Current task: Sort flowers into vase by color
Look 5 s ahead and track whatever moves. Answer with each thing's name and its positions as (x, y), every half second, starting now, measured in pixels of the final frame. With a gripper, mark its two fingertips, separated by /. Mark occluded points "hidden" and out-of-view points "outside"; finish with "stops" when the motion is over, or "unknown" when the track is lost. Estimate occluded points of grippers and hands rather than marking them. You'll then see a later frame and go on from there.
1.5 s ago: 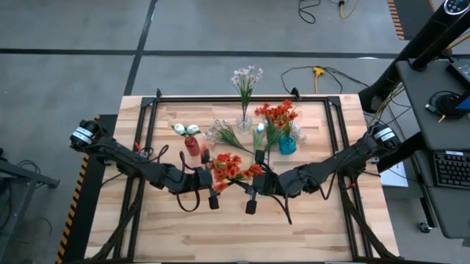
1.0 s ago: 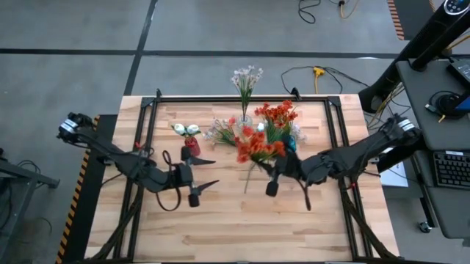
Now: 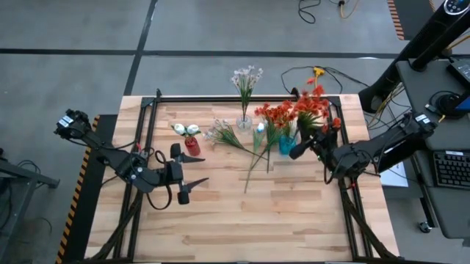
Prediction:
large orange flower bunch: (312, 117) (310, 117) (309, 117) (307, 117) (298, 122) stops
robot's left gripper: (205, 161)/(208, 177) (205, 161)/(208, 177) (204, 157)/(208, 173) (204, 157)/(208, 173) (204, 157)/(208, 173) (204, 157)/(208, 173) (203, 157)/(208, 173) (203, 157)/(208, 173) (203, 157)/(208, 173) (203, 159)/(208, 174) (217, 178)/(219, 194)
robot's right gripper: (298, 119)/(299, 119) (301, 116)/(302, 116) (298, 118)/(299, 118) (296, 119)/(298, 118) (288, 126)/(296, 122) (287, 127)/(297, 121) (285, 131)/(297, 123) (291, 137)/(302, 129) (299, 139)/(309, 132) (305, 143)/(314, 136) (316, 158)/(325, 151)

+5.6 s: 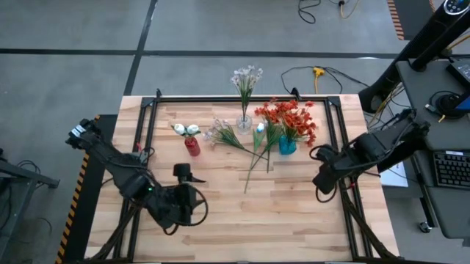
robot's left gripper: (205, 182)/(205, 198) (194, 171)/(195, 188) (190, 170)/(191, 186) (186, 172)/(187, 188) (185, 174)/(186, 190) (184, 172)/(184, 188) (180, 170)/(181, 186) (182, 171)/(184, 186) (197, 181)/(198, 197) (223, 176)/(222, 190) (236, 161)/(234, 173)
robot's right gripper: (321, 182)/(328, 174) (301, 200)/(307, 192) (266, 214)/(270, 203) (239, 204)/(243, 191) (233, 177)/(238, 165) (230, 162)/(235, 152) (236, 154)/(238, 144) (239, 157)/(242, 147) (245, 167)/(248, 155) (259, 177)/(263, 163) (270, 183)/(274, 168)

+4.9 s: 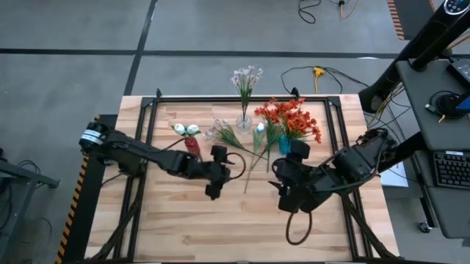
pale lilac flower bunch: (228, 137) (228, 137) (228, 137) (228, 137) (228, 137) (228, 137) (228, 139) (225, 147) (222, 158) (225, 176) (226, 179)
robot's left gripper: (234, 164)/(232, 176) (245, 151)/(242, 162) (247, 144)/(245, 155) (248, 145)/(247, 152) (246, 148)/(246, 149) (245, 150)/(245, 150) (247, 152)/(247, 152) (246, 148)/(246, 149) (242, 167)/(241, 167) (231, 202)/(231, 202) (238, 200)/(238, 200)
robot's right gripper: (270, 181)/(273, 166) (276, 184)/(278, 169) (277, 182)/(280, 166) (278, 181)/(281, 166) (278, 182)/(281, 167) (278, 182)/(281, 167) (278, 182)/(281, 167) (279, 183)/(282, 168) (280, 183)/(283, 168) (275, 194)/(280, 181) (261, 199)/(269, 188)

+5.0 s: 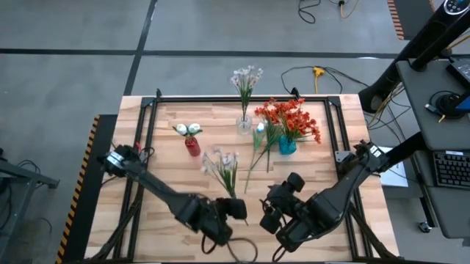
pale lilac flower bunch: (226, 179) (222, 186) (220, 187) (219, 188) (223, 187) (225, 184) (228, 172) (229, 135) (231, 108) (239, 99) (242, 94)
robot's left gripper: (238, 200)/(238, 200) (236, 207)/(236, 207) (232, 211)/(232, 211) (231, 205)/(231, 205) (237, 207)/(237, 207) (239, 205)/(238, 205) (239, 201)/(234, 203) (222, 190)/(219, 197) (209, 195)/(208, 202) (188, 155)/(189, 161) (188, 145)/(190, 151)
robot's right gripper: (261, 199)/(269, 188) (245, 201)/(252, 188) (233, 193)/(242, 177) (223, 196)/(230, 180) (222, 198)/(229, 183) (225, 193)/(226, 189) (227, 186)/(227, 185) (227, 139)/(227, 137) (225, 112)/(226, 111) (236, 104)/(237, 102) (239, 94)/(240, 93)

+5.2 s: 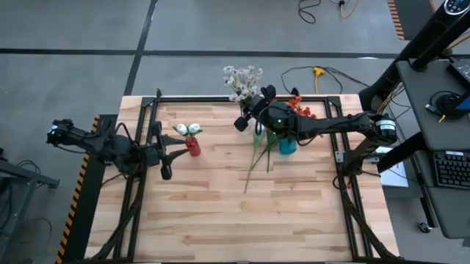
pale lilac flower bunch: (242, 93) (240, 95) (237, 96) (237, 96) (237, 97) (236, 100) (234, 103) (234, 103) (234, 103) (231, 104) (229, 106)
robot's right gripper: (238, 94)/(239, 93) (237, 96)/(238, 95) (236, 98)/(237, 96) (236, 98)/(237, 97) (236, 100)/(237, 99) (234, 102)/(240, 96) (236, 105)/(245, 95) (238, 107)/(248, 94) (239, 134)/(248, 120) (262, 175)/(272, 167) (265, 174)/(274, 170)

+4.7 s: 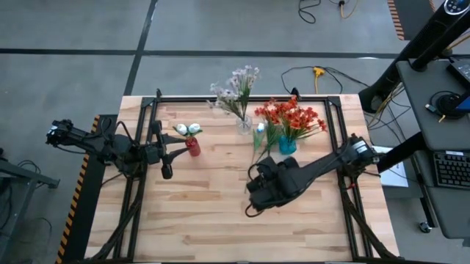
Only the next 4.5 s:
small orange flower bunch: (272, 129) (272, 129) (272, 129) (272, 129) (270, 131) (260, 139) (262, 146) (262, 153) (262, 161) (258, 170)
white long-stemmed tulip: (255, 152) (255, 152) (255, 152) (255, 152) (253, 154) (246, 163) (245, 172) (245, 181) (243, 188) (239, 200)
pale lilac flower bunch: (281, 142) (281, 142) (281, 142) (281, 142) (278, 142) (267, 143) (268, 148) (270, 154) (271, 159) (269, 164)
robot's right gripper: (261, 174)/(271, 168) (264, 172)/(274, 168) (265, 174)/(275, 170) (264, 165)/(273, 162) (267, 165)/(271, 164) (267, 175)/(267, 175) (273, 178)/(273, 178) (280, 186)/(280, 186) (289, 184)/(289, 184) (279, 183)/(279, 183)

